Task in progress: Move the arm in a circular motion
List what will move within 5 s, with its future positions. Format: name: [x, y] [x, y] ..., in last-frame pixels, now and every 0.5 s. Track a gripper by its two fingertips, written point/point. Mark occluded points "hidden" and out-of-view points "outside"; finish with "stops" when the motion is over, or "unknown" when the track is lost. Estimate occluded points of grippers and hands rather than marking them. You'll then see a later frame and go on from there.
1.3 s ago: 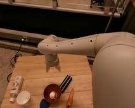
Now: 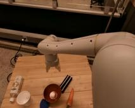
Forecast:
robot's right gripper: [47, 71]/[60, 69] [47, 71]/[60, 69] [43, 70]/[56, 67] [40, 60]/[52, 56] [50, 48]/[61, 46] [70, 54]/[81, 55] [66, 71]/[78, 70] [43, 83]/[56, 77] [30, 73]/[42, 66] [51, 50]/[61, 46] [70, 48]/[81, 49]

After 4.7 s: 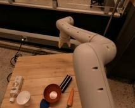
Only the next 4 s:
robot's right gripper: [59, 47]/[69, 45] [75, 52]/[86, 53] [67, 72]/[80, 71] [53, 95]/[65, 87] [37, 96]/[48, 85] [42, 61]/[54, 55] [61, 51]/[71, 51] [75, 56]/[86, 59] [68, 72]/[80, 73]

